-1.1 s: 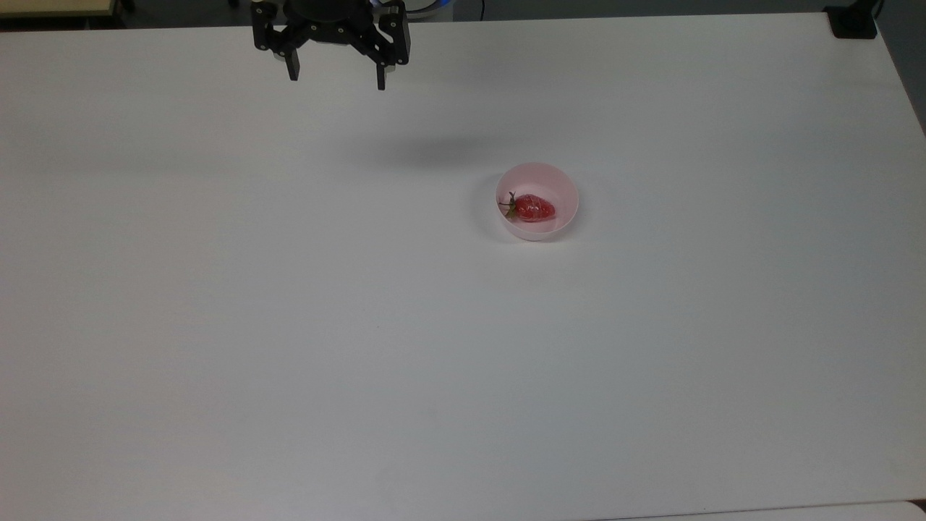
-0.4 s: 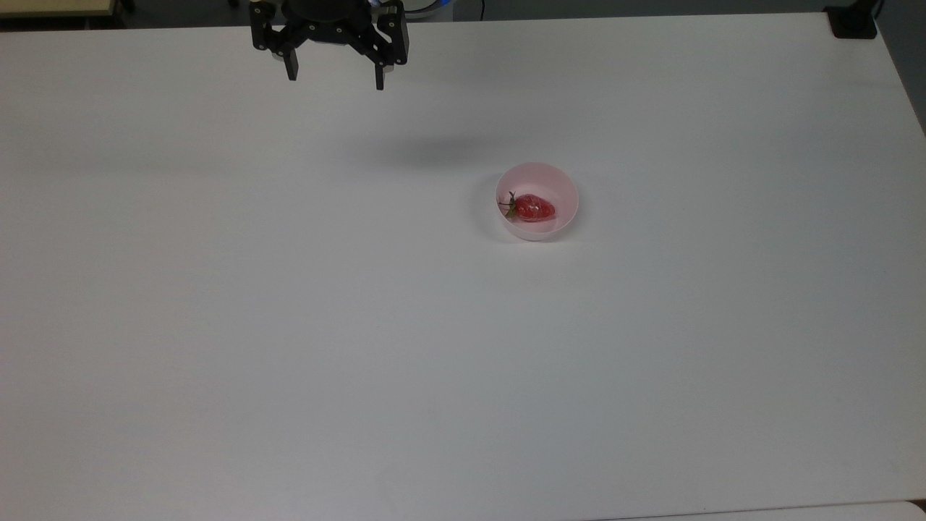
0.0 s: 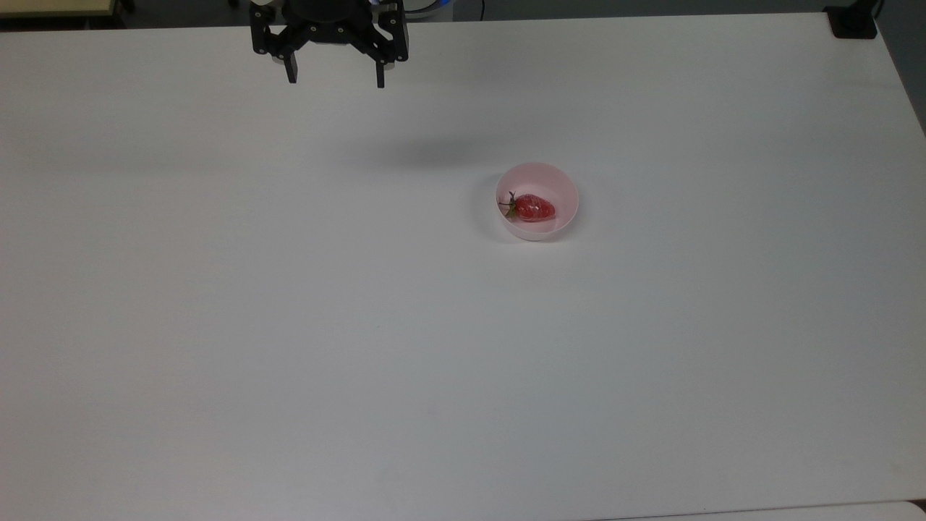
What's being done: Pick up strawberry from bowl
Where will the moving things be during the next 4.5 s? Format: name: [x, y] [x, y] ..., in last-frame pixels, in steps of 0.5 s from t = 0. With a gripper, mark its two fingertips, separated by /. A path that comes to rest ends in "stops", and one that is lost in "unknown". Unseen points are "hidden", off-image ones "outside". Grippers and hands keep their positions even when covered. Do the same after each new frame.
red strawberry: [530, 208] [530, 208] [530, 208] [530, 208] [530, 209] [530, 211] [530, 210] [499, 191] [379, 147] [348, 150]
gripper: [297, 75]/[376, 81] [365, 102]/[440, 99] [493, 180]/[548, 174] [513, 208]/[560, 201] [510, 215]/[555, 208] [523, 220]/[542, 216] [525, 220]/[543, 217] [506, 206]/[526, 203] [355, 154]/[376, 151] [335, 152]/[354, 150]

